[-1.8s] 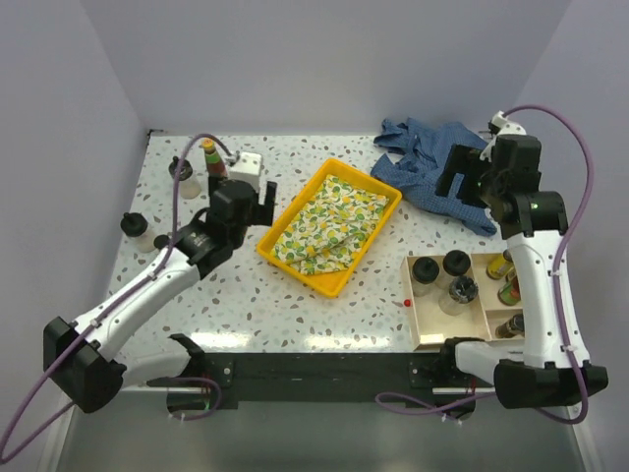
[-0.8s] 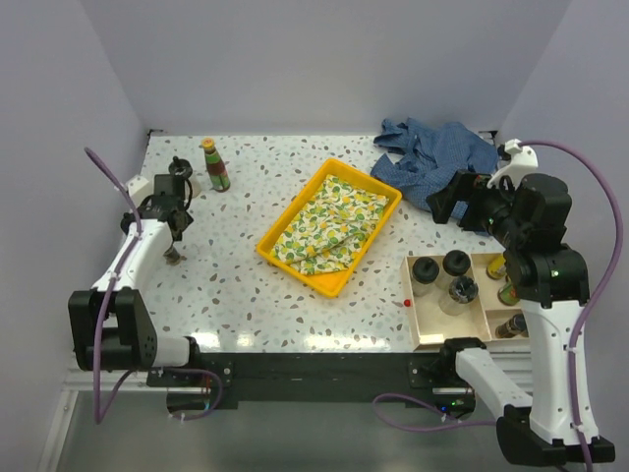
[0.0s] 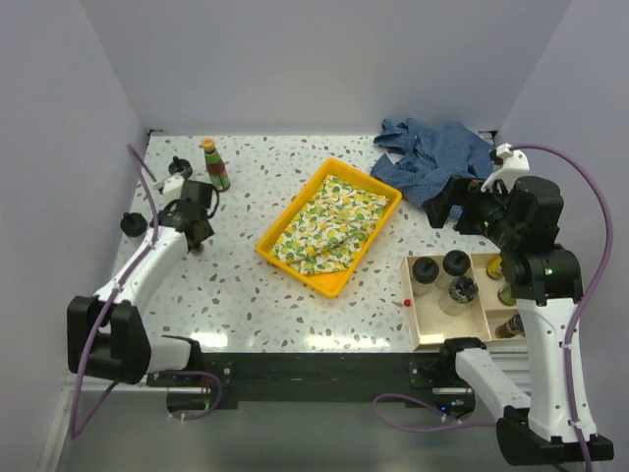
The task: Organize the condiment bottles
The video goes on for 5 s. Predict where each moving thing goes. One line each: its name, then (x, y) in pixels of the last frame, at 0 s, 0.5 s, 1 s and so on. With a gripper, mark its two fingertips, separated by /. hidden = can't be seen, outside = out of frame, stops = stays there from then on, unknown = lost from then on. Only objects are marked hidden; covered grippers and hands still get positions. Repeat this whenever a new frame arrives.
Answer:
small black-capped spice jar: (193, 241) hidden hidden hidden (374, 303) (374, 303) (374, 303) (374, 303) (374, 303) (363, 277) (415, 220)
robot's left gripper: (183, 240)/(198, 233) (286, 259)/(304, 264) (359, 276)/(374, 287) (364, 292)/(376, 304) (356, 284)/(382, 310) (290, 205)/(322, 218) (245, 209)/(280, 221) (241, 207)/(277, 219) (240, 207)/(276, 218) stops
robot's right gripper: (426, 203)/(463, 204) (427, 204)/(464, 205) (445, 204)/(486, 208) (444, 204)/(484, 209) (436, 212)/(474, 216) (402, 234)/(429, 235) (361, 285)/(386, 277) (367, 293)/(389, 287) (370, 297)/(383, 293) (361, 282)/(376, 279) (401, 204)/(416, 212)

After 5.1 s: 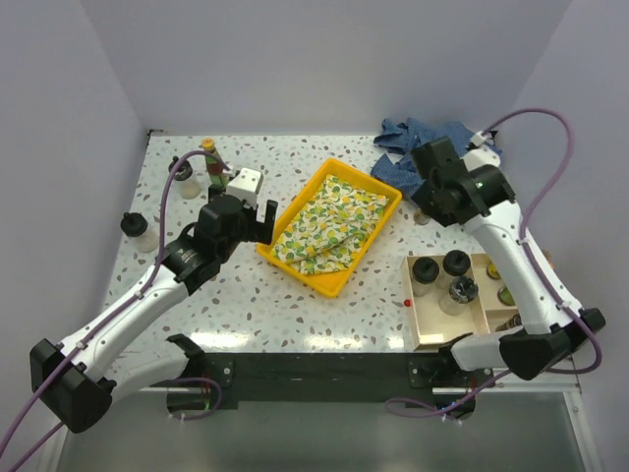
small black-capped spice jar: (426, 210) (477, 224) (501, 250) (501, 281) (503, 295) (505, 310) (503, 314) (504, 322) (504, 327) stops
robot's right gripper: (425, 201)/(438, 211) (487, 197)/(497, 213) (503, 243)/(513, 259) (496, 273)/(505, 289) (499, 285)/(508, 301) (509, 297)/(515, 313) (507, 300)/(512, 317) (500, 305)/(506, 322) (498, 309)/(504, 325) (498, 308)/(506, 329) (501, 302)/(510, 324)

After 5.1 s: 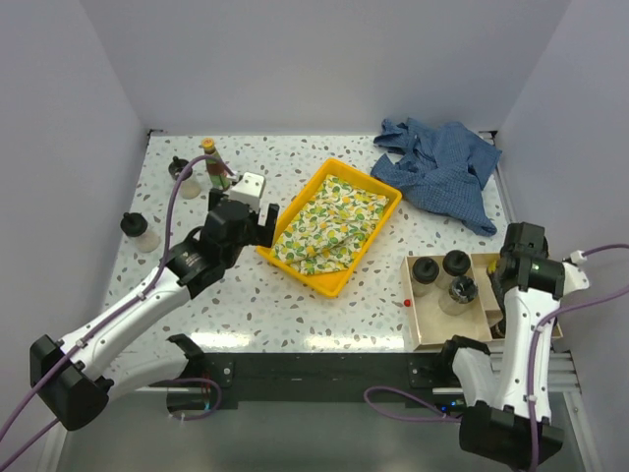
yellow-capped sauce bottle with green label: (215, 166) (215, 166) (215, 166) (215, 166) (215, 170) (216, 191) (216, 212) (249, 270) (283, 304) (299, 310) (300, 311)
robot's left gripper: (233, 211)/(270, 221) (230, 209)/(267, 219) (210, 163)/(245, 165) (202, 135)/(229, 133) (199, 140)/(226, 138) (208, 146)/(220, 146) (202, 180)/(216, 180) (239, 246)/(253, 249) (273, 280)/(286, 286) (290, 281)/(313, 293) (269, 233)/(307, 245)
robot's right gripper: (503, 292)/(513, 316) (448, 221)/(478, 246) (393, 206)/(425, 205) (398, 229)/(428, 217) (398, 230)/(428, 219) (399, 231)/(429, 222) (399, 236)/(430, 226) (399, 241)/(429, 232) (397, 246)/(427, 237) (396, 249)/(426, 241) (387, 249)/(412, 244)

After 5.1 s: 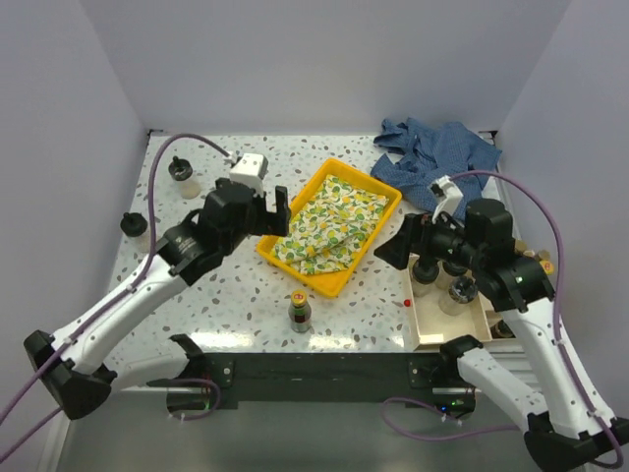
yellow-capped sauce bottle with green label: (300, 311) (300, 311) (300, 311) (299, 311) (306, 295) (339, 250) (368, 215) hidden hidden hidden hidden
robot's left gripper: (254, 206)/(291, 213) (231, 206)/(264, 209) (226, 204)/(260, 208) stops
robot's right gripper: (375, 251)/(400, 245) (306, 297)/(331, 275) (282, 301)/(304, 280) (292, 304)/(302, 295) (299, 297)/(310, 287) (330, 225)/(344, 219) (416, 185)/(432, 186) (504, 204)/(519, 213) (506, 240)/(520, 249) (501, 251)/(515, 260) (500, 252)/(513, 262)

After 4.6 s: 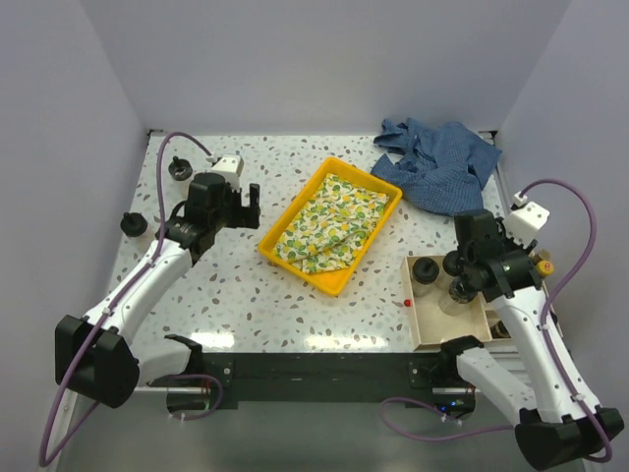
clear shaker with black lid: (141, 232) (141, 232) (141, 232) (141, 232) (141, 232) (141, 232) (141, 232) (154, 231) (194, 258) (234, 289) (271, 319)
robot's left gripper: (225, 206)/(259, 211) (224, 206)/(258, 211) (222, 206)/(257, 210) (211, 206)/(247, 207) (143, 201)/(176, 184) (114, 228)/(138, 202) (123, 237)/(142, 215) (137, 230)/(155, 215) (190, 250)/(213, 241) (213, 281)/(238, 275) (257, 305)/(282, 308)
robot's right gripper: (501, 250)/(515, 259) (500, 254)/(512, 263) (493, 253)/(516, 272) (481, 217)/(517, 242) (432, 200)/(467, 211) (425, 199)/(460, 206) (426, 198)/(461, 203) (425, 199)/(461, 203) (421, 200)/(455, 204) (417, 204)/(450, 208) (413, 206)/(447, 210)

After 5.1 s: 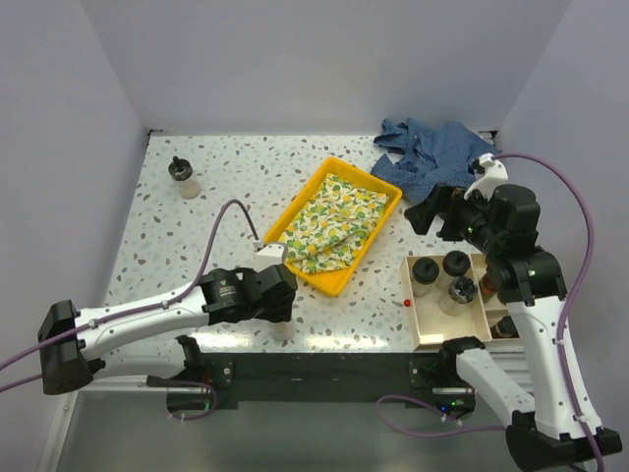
clear shaker with black lid: (281, 323) (285, 324) (285, 324) hidden hidden hidden (399, 266) (426, 279) (432, 281) hidden hidden
robot's left gripper: (264, 306)/(290, 309) (257, 258)/(296, 261) (199, 213)/(233, 205) (210, 219)/(242, 214) stops
robot's right gripper: (407, 211)/(440, 213) (339, 257)/(370, 246) (282, 314)/(310, 288) (271, 330)/(295, 303) (277, 323)/(293, 307) (322, 292)/(345, 282) (396, 251)/(424, 253) (420, 264)/(447, 269) (421, 274)/(448, 277) (421, 278)/(448, 281) (424, 284)/(451, 287)

